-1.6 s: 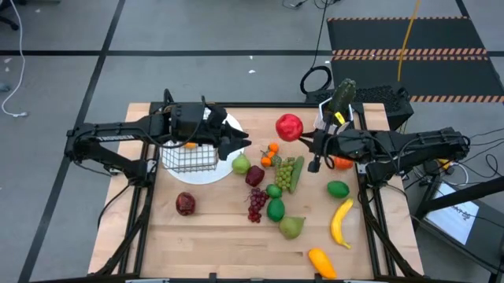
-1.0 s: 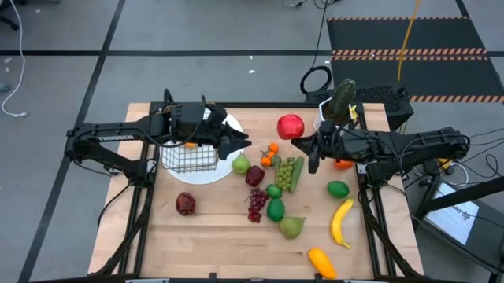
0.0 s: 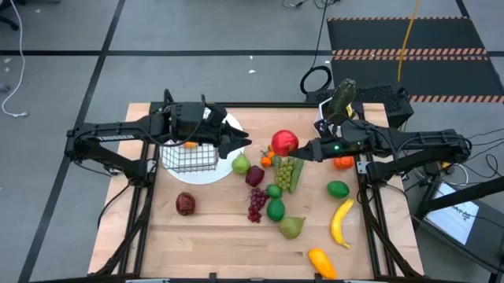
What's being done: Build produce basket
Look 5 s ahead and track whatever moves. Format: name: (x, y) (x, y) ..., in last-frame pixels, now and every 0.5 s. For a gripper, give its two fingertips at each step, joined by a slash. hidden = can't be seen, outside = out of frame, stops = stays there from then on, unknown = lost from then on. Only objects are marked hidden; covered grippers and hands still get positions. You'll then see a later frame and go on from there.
robot's left gripper: (248, 136)/(251, 142) (248, 137)/(252, 143) (253, 127)/(255, 135) (253, 124)/(256, 136) (253, 124)/(256, 138) (256, 126)/(259, 141) (268, 131)/(271, 143) (272, 133)/(275, 135) (278, 139)/(280, 139) (278, 141)/(280, 143) (278, 147)/(281, 150)

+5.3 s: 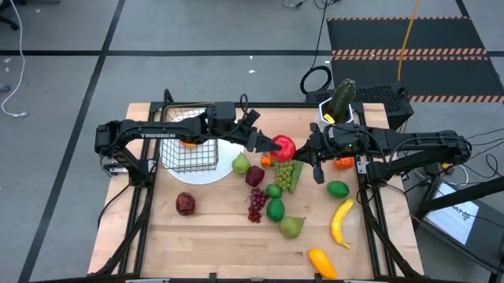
red pomegranate: (282, 149) (280, 143) (272, 130) (248, 114) (215, 116) (200, 123) (199, 125) stops
robot's left gripper: (278, 146)/(280, 149) (279, 142)/(280, 145) (271, 126)/(270, 129) (242, 112)/(246, 114) (207, 111)/(216, 114) (188, 120)/(202, 125) (192, 124)/(206, 128) (197, 121)/(211, 122) (194, 119)/(211, 121) (194, 111)/(207, 112) (199, 120)/(206, 122)
robot's right gripper: (289, 156)/(289, 156) (290, 157)/(290, 153) (302, 160)/(303, 151) (306, 160)/(307, 151) (306, 160)/(307, 152) (305, 152)/(307, 143) stops

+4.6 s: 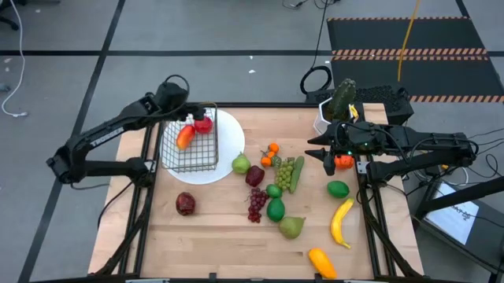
robot's left gripper: (194, 110)/(206, 111) (201, 124)/(208, 126) (210, 130)/(215, 133) (214, 141)/(218, 145) (201, 171)/(206, 177) (189, 184)/(195, 189) (181, 198)/(193, 200) (171, 198)/(192, 200) (171, 198)/(192, 202) stops
robot's right gripper: (305, 151)/(308, 143) (306, 152)/(310, 145) (310, 154)/(313, 148) (310, 155)/(314, 148) (310, 155)/(314, 148) (310, 154)/(314, 148) (309, 156)/(314, 150) (310, 164)/(313, 157) stops

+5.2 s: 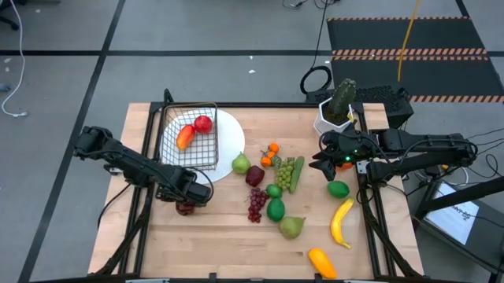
dark red apple: (185, 204) (191, 207) (197, 211) (223, 189) (248, 168) (253, 150) (252, 132) (248, 128) stops
robot's left gripper: (175, 200)/(195, 204) (179, 202)/(195, 205) (190, 208)/(205, 210) (218, 202)/(230, 201) (247, 170)/(251, 167) (252, 140)/(250, 137) (250, 125)/(252, 130) (242, 124)/(248, 132) (237, 129)/(245, 133) (238, 132)/(246, 128) (242, 131)/(248, 123)

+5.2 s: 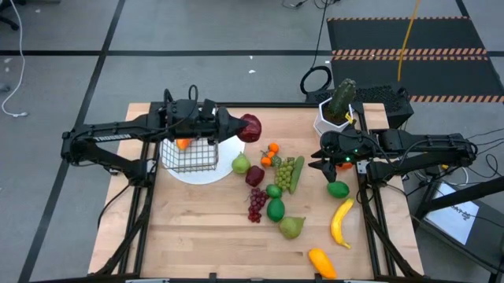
dark red apple: (249, 128) (248, 125) (247, 122) (246, 121) (246, 122) (233, 133) (223, 138) (213, 142) (202, 147) (202, 150) (200, 152)
robot's left gripper: (242, 130)/(248, 123) (240, 121)/(247, 123) (240, 116)/(247, 129) (241, 114)/(246, 131) (240, 115)/(246, 130) (225, 127)/(234, 138) (200, 130)/(210, 141) (196, 135)/(203, 149) (199, 142)/(205, 155) (198, 144)/(204, 157) (200, 145)/(209, 160)

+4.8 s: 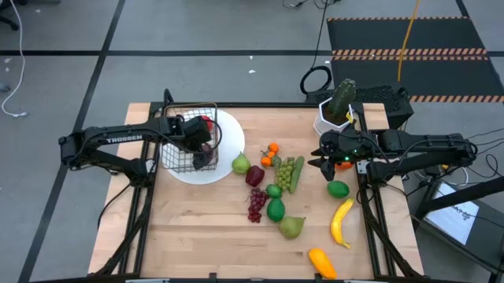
dark red apple: (202, 152) (197, 152) (192, 152) (192, 152) (192, 152) (192, 152) (192, 152) hidden hidden hidden hidden
robot's left gripper: (201, 145)/(208, 159) (201, 146)/(213, 158) (219, 142)/(231, 151) (224, 143)/(235, 153) (232, 138)/(242, 146) (237, 141)/(246, 150) (241, 145)/(247, 153) (242, 151)/(246, 156) stops
robot's right gripper: (308, 162)/(311, 155) (308, 162)/(311, 155) (309, 162)/(312, 156) (316, 169)/(320, 162) (326, 171)/(330, 164) (339, 173)/(344, 166) (342, 172)/(349, 161) (343, 172)/(351, 159) (340, 173)/(345, 155) (339, 176)/(344, 159) (336, 173)/(342, 156)

